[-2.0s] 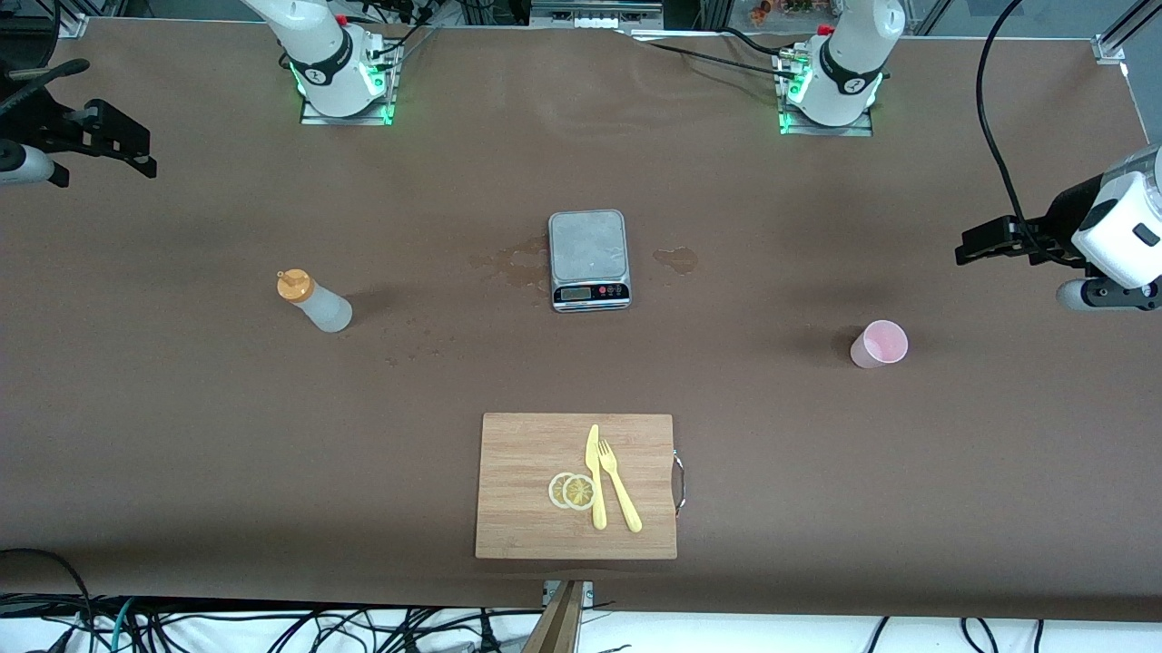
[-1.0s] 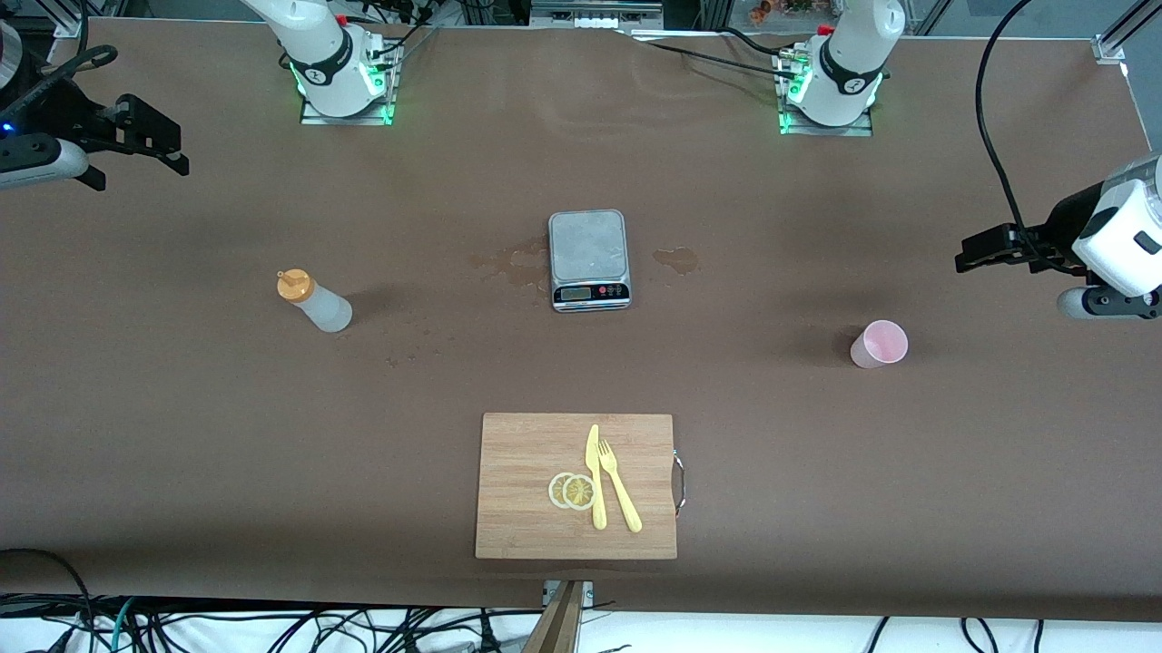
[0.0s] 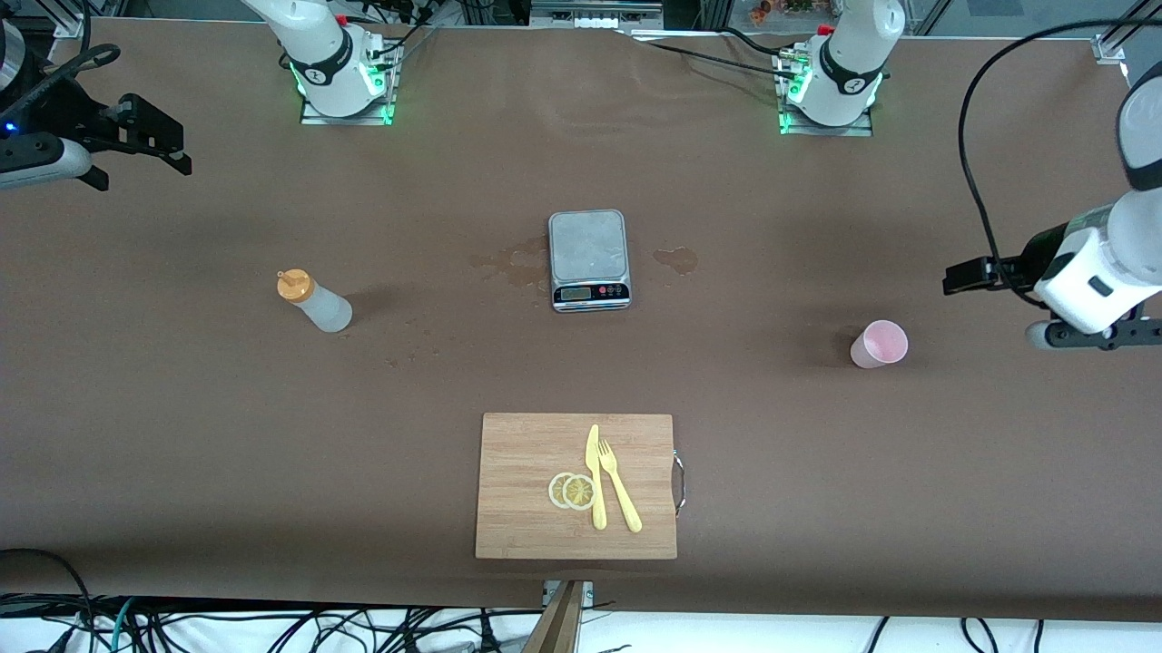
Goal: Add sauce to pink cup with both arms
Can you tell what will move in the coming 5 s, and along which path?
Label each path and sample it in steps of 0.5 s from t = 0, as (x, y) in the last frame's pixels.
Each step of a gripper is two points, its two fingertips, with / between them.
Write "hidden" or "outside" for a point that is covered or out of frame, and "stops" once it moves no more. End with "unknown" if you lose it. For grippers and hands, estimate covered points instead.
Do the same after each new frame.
pink cup: (879, 345) (879, 345) (879, 345) (879, 345) (879, 345) (879, 345) (878, 347) (870, 350) (794, 348) (685, 308) (608, 257)
robot's left gripper: (947, 286)/(1013, 284) (934, 315)/(996, 313) (921, 330)/(977, 330) (897, 356)/(949, 356) (896, 356)/(946, 355) (885, 350)/(934, 350) (896, 350)/(914, 350) (895, 350)/(897, 350) (813, 350)/(815, 351) (701, 310)/(703, 310) (619, 243)/(621, 243)

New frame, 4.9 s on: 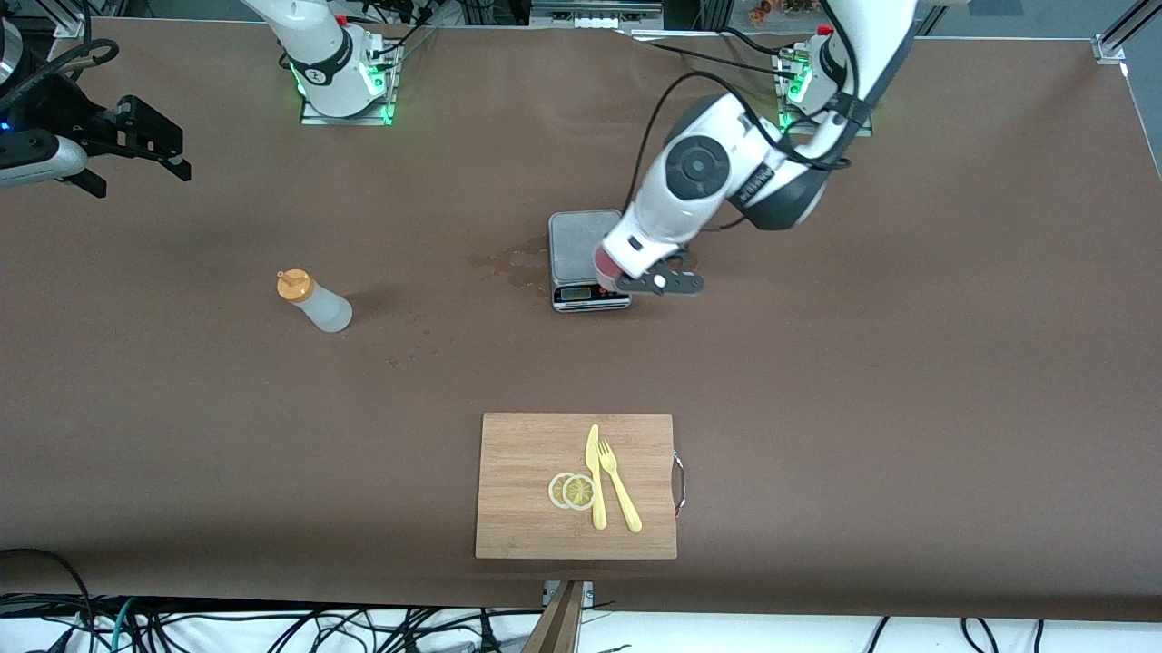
pink cup: (614, 267) (593, 232) (588, 228) (588, 233) stops
robot's left gripper: (634, 259)/(636, 259) (608, 224)/(610, 224) (605, 223)/(607, 223) (601, 227)/(603, 227) (603, 233)/(604, 233) (596, 237)/(616, 235) (582, 239)/(632, 234) (651, 272)/(707, 265) (789, 304)/(851, 303) (898, 288)/(963, 291) (943, 264)/(1011, 267)
robot's right gripper: (106, 190)/(185, 175) (104, 190)/(183, 176) (99, 196)/(176, 184) (87, 196)/(166, 185) (99, 202)/(176, 189) (158, 212)/(231, 193) (173, 218)/(244, 191) (141, 221)/(202, 183) (138, 264)/(167, 207) (180, 285)/(182, 228) (277, 303)/(266, 254)

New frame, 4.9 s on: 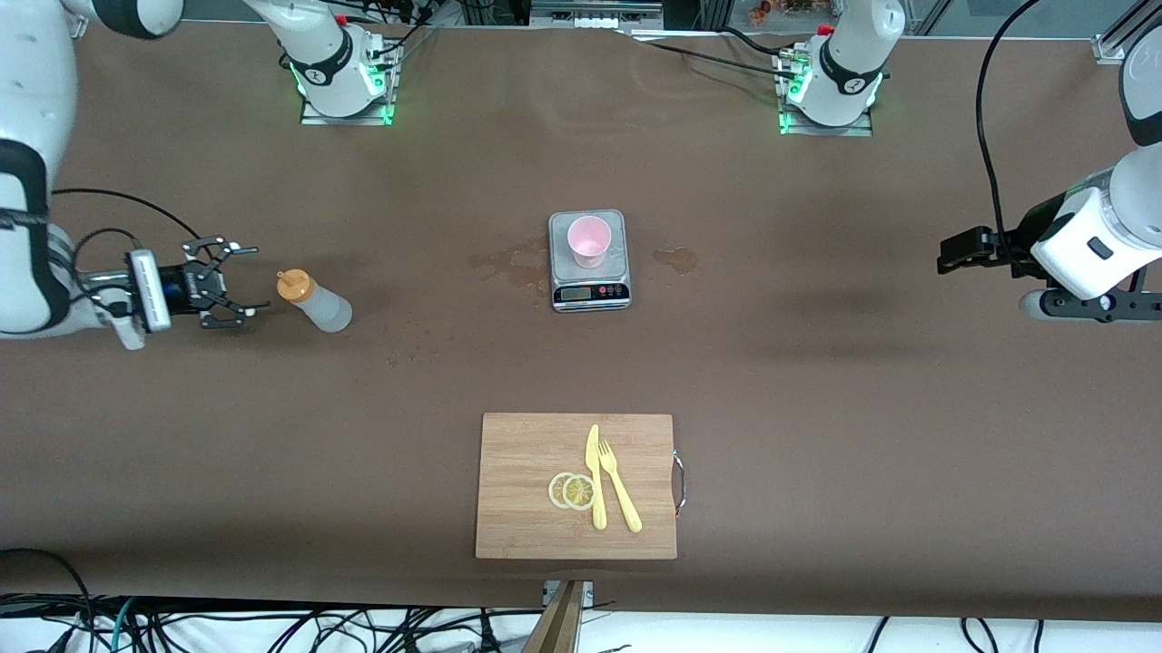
sauce bottle with orange cap: (316, 301) (316, 301) (316, 301) (316, 301) (320, 304) (325, 308) (331, 315) (337, 332) (341, 329) (385, 319) (435, 304)
robot's left gripper: (941, 266)/(1009, 269) (966, 258)/(1034, 261) stops
robot's right gripper: (268, 301)/(258, 251) (273, 318)/(263, 269) (279, 322)/(270, 274) (314, 334)/(306, 289) (323, 336)/(314, 291) (337, 331)/(330, 298) (342, 329)/(337, 306) (346, 348)/(341, 326) (330, 346)/(326, 321) (381, 338)/(379, 313) (418, 323)/(417, 298)

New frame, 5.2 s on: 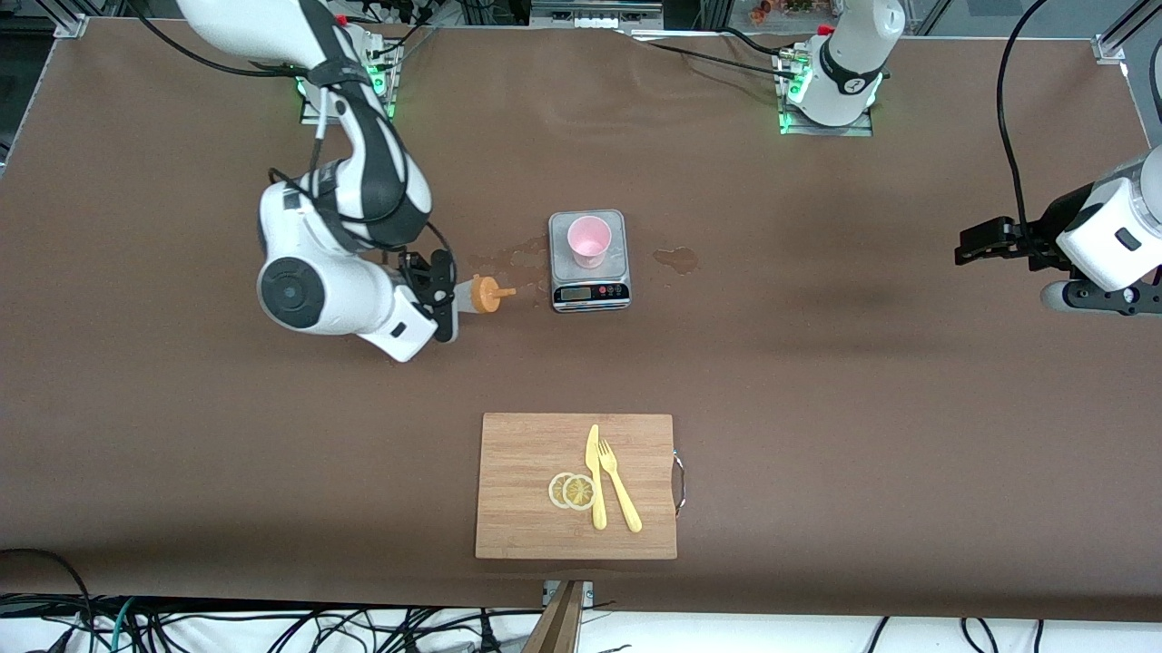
sauce bottle with orange cap: (454, 298) (491, 280) (509, 267) (510, 251) (510, 244) (509, 240) (511, 232) stops
robot's right gripper: (433, 316)/(432, 291) (467, 297)/(468, 273) (483, 284)/(483, 262) (490, 266)/(490, 245) (488, 256)/(489, 235) (484, 252)/(485, 231) (485, 239)/(488, 219) (484, 235)/(487, 215) (489, 237)/(492, 217) (492, 240)/(496, 220) (496, 238)/(502, 217)

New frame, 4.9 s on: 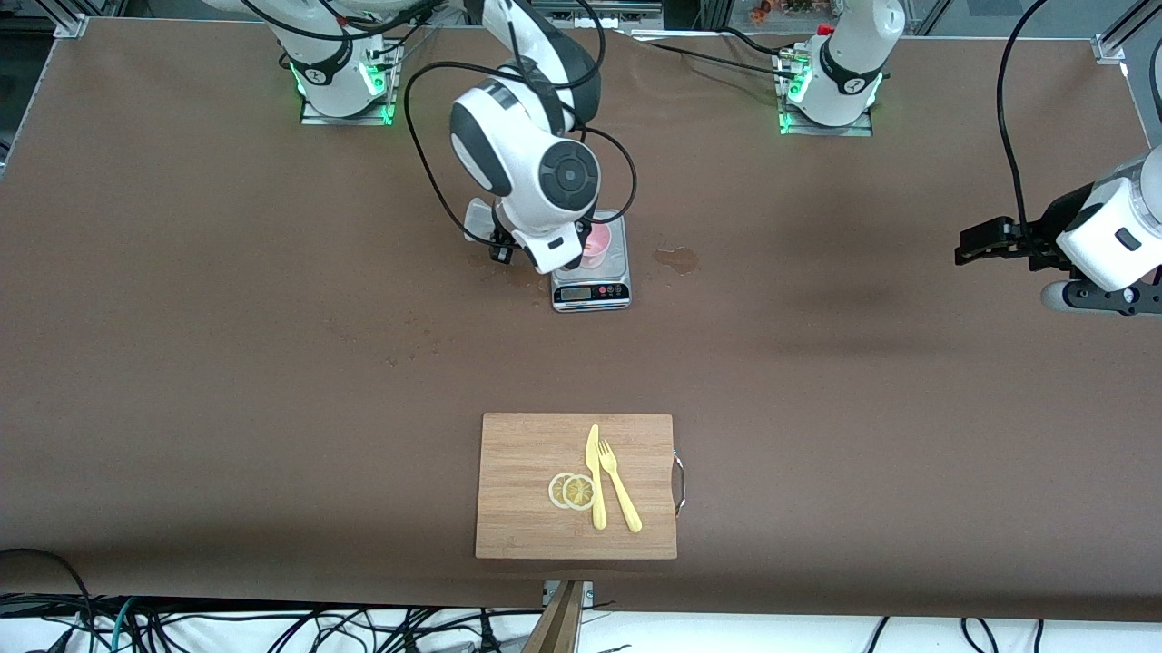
sauce bottle with orange cap: (514, 229) (517, 225) (430, 240) (342, 256) (307, 267) (322, 276) stops
robot's right gripper: (495, 239)/(501, 218) (480, 230)/(486, 206) (385, 263)/(384, 236) (309, 283)/(304, 259) (313, 290)/(306, 270) (330, 296)/(323, 278) (343, 293)/(337, 275) (332, 305)/(321, 268) (308, 302)/(292, 260) (239, 296)/(222, 250) (177, 279)/(167, 221)

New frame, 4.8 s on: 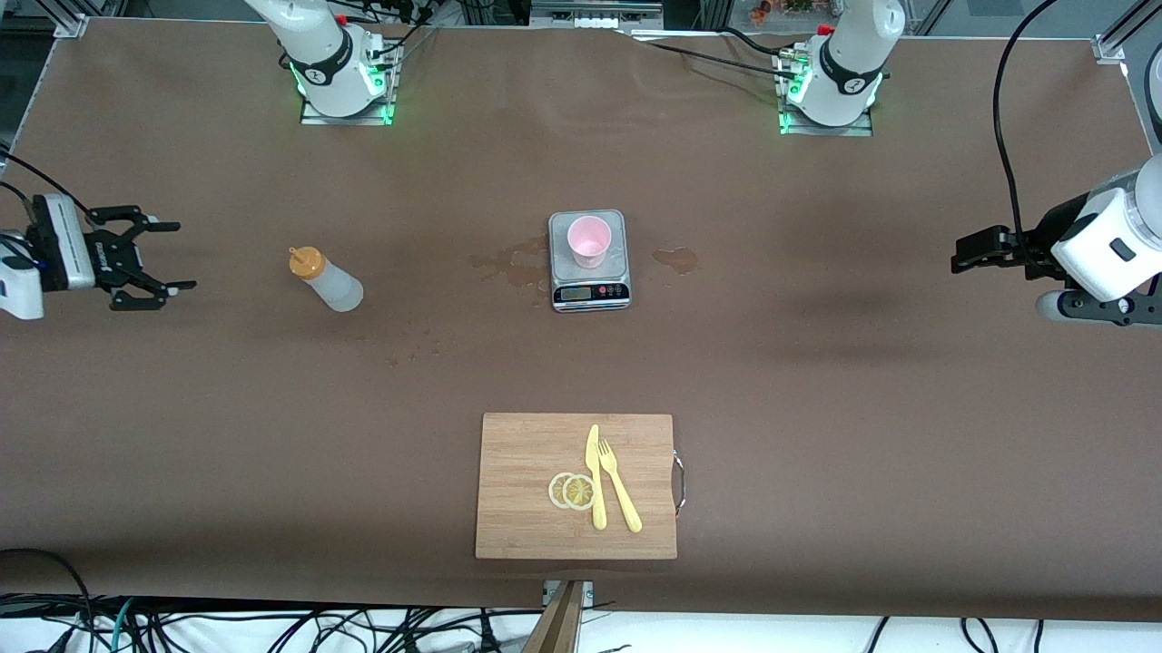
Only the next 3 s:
robot's right gripper: (193, 282)/(179, 228) (174, 284)/(174, 223) (180, 287)/(205, 229) (132, 260)/(191, 222) (108, 249)/(179, 231) (121, 247)/(193, 232) unknown

